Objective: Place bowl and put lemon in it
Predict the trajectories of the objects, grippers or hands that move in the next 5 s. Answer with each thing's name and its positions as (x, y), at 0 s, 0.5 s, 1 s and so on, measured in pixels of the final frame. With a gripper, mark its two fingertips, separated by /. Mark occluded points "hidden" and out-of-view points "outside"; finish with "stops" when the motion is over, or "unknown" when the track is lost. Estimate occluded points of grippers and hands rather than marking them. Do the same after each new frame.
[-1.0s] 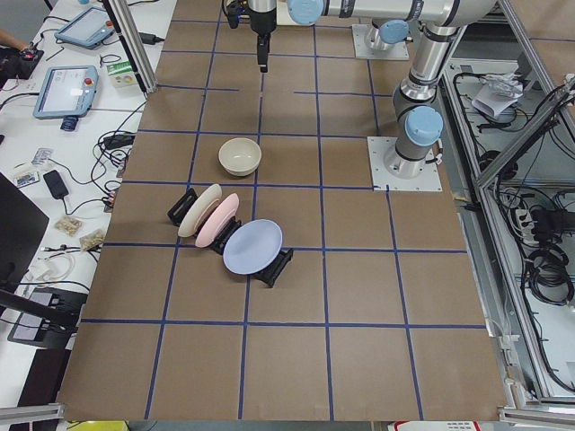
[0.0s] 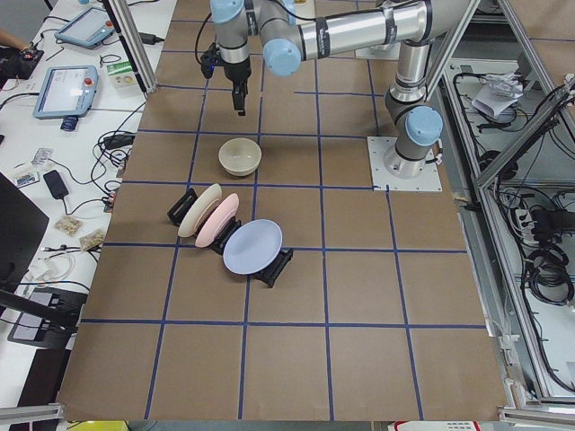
cream bowl: (240, 156) (240, 156) (240, 156) (240, 149) (240, 133) (241, 118) (246, 100) (253, 81) (256, 79) stops
yellow lemon: hidden hidden (252, 4) (252, 4) (252, 4) (252, 4) hidden hidden hidden (257, 6) (257, 25)
right gripper: (242, 116)/(239, 110) (242, 142)/(239, 135) (242, 169)/(239, 160) (241, 173)/(239, 164) (240, 155)/(239, 149) (239, 137)/(238, 133) (244, 117)/(243, 113) (251, 96)/(250, 93) (253, 94)/(252, 90) (253, 97)/(252, 92) (258, 89)/(256, 84)
left gripper: outside outside outside outside outside outside outside outside outside (256, 13)/(254, 4) (256, 31)/(255, 22)

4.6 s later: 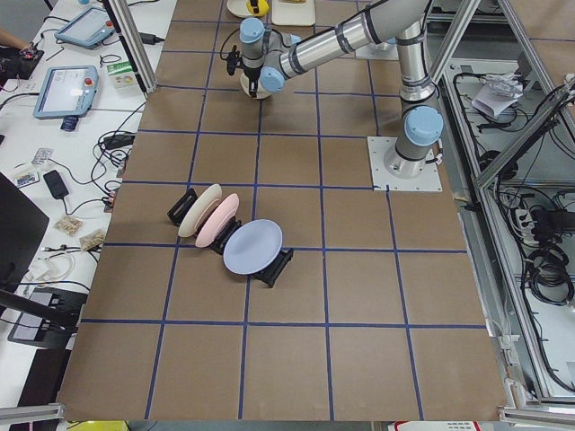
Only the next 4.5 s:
yellow lemon: (257, 6) (257, 28) (256, 50) (258, 68) (262, 80) (261, 82) stops
right gripper: (253, 98)/(252, 92) (258, 87)/(257, 82) (263, 76)/(262, 71) (266, 72)/(264, 66) (265, 73)/(263, 67) (265, 72)/(263, 67) (265, 71)/(263, 67) (265, 70)/(264, 65) stops
left gripper: (256, 13)/(254, 4) (256, 34)/(255, 26) (256, 56)/(255, 48) (258, 74)/(257, 65) (261, 85)/(260, 76) (259, 82)/(258, 73) (257, 80)/(256, 69) outside outside outside

